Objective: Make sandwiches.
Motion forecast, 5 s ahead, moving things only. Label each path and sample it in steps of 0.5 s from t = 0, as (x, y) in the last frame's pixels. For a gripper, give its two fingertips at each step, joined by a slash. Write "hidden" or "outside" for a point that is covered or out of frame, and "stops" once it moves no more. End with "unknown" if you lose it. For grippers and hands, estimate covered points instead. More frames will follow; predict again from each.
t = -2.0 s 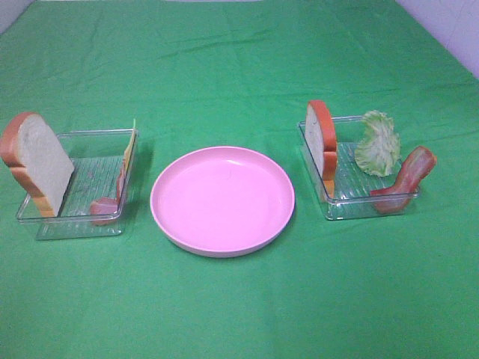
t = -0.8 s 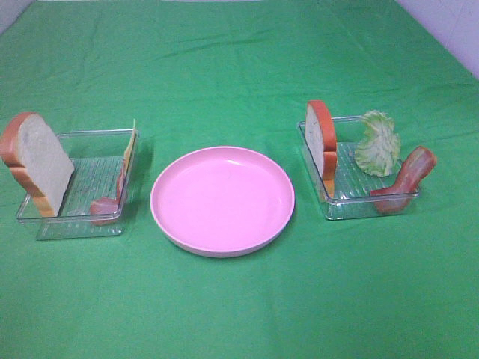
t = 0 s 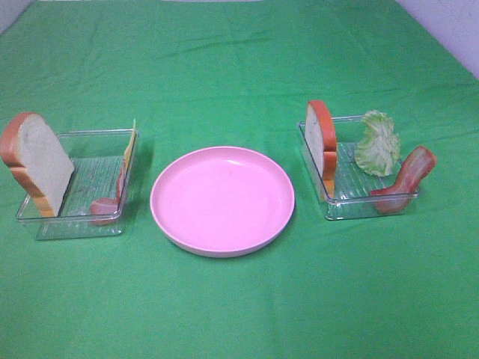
white bread slice: (320, 147) (320, 147) (320, 147) (320, 147) (320, 147) (320, 147) (320, 147) (320, 141) (320, 135) (319, 124) (297, 61)
right gripper: outside outside outside outside (444, 70)/(478, 81) (345, 74)/(397, 83) (292, 112)/(344, 112) (299, 112)/(339, 110) (307, 113)/(335, 107) (313, 108)/(330, 100) (299, 40)/(316, 34)

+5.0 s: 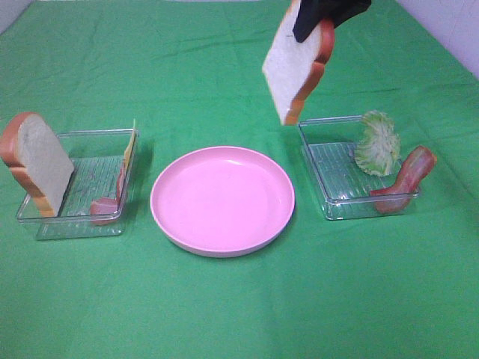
white bread slice: (297, 61) (223, 146) (206, 166) (206, 179) (221, 190) (231, 202) (234, 206) stops
right gripper: (299, 40)/(316, 34) (233, 124)/(251, 123) (216, 145)/(232, 148) (216, 158)/(232, 162) (217, 159)/(258, 174) (257, 139)/(308, 147) (321, 133)/(376, 128) (395, 132)/(454, 131) (396, 127)/(453, 134) (369, 125)/(418, 133) (370, 131)/(405, 135)

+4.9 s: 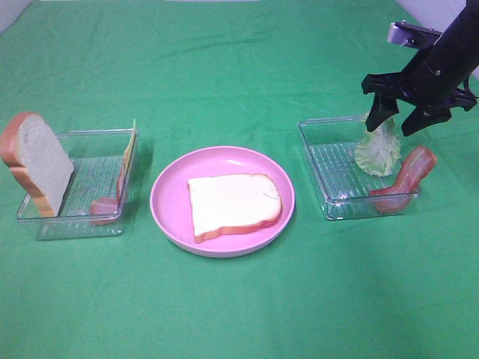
green lettuce leaf: (377, 144) (377, 144) (379, 130) (355, 115) (273, 131) (221, 161) (214, 189) (219, 190) stops
right gripper: (370, 131)/(406, 135) (375, 129)/(397, 131) (382, 123)/(389, 120) (356, 107)/(362, 105) (275, 120)/(282, 118) (223, 147)/(230, 147) (217, 175)/(229, 174) (231, 158)/(262, 162) (259, 139)/(306, 150) (313, 150)/(359, 159) (366, 160)/(412, 168)

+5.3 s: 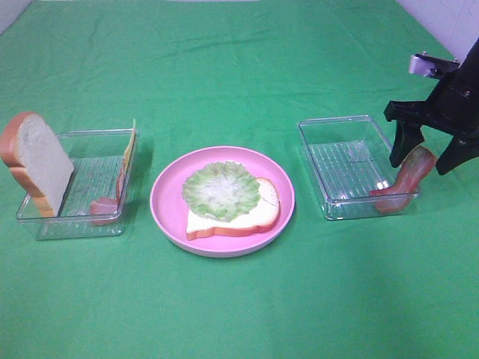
reddish bacon strip: (406, 182) (404, 180) (375, 163) (301, 128) (234, 166) (212, 169) (208, 171) (211, 179) (218, 183) (225, 185) (225, 185)
right gripper: (394, 166)/(441, 174) (408, 162)/(429, 164) (387, 142)/(394, 141) (308, 103)/(316, 103) (226, 143)/(232, 143) (205, 144)/(211, 145) (209, 150)/(216, 151) (224, 166)/(231, 167) (256, 156)/(283, 154) (295, 135)/(350, 129) outside

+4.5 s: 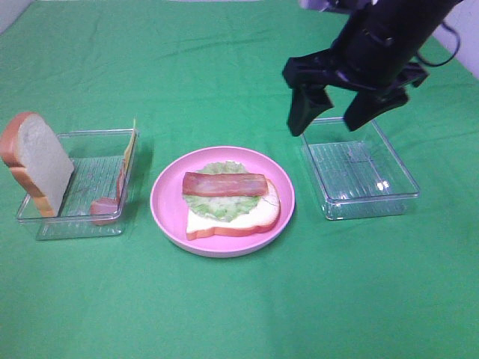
left gripper: outside outside outside outside outside outside outside outside (64, 162)/(120, 164) (85, 170)/(135, 173) (98, 177)/(137, 178)

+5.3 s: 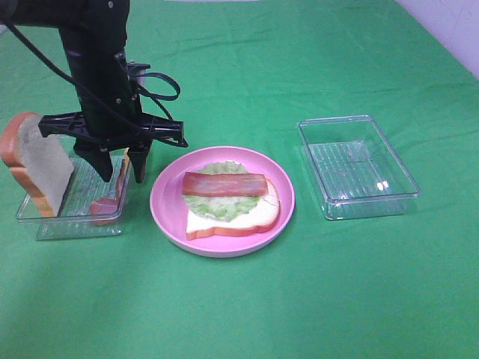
pink bacon strip: (112, 197) (116, 190) (120, 183) (156, 169) (254, 142) (260, 152) (232, 176) (220, 188) stops
left gripper: (107, 181)/(139, 182) (113, 169)/(136, 170) (119, 157)/(133, 159) (153, 141)/(160, 142) (241, 116)/(249, 114) (238, 126)/(246, 125) (202, 149)/(211, 149) (184, 148)/(223, 142) (118, 102)/(166, 103) (81, 124)/(129, 125) (100, 132)/(144, 132)

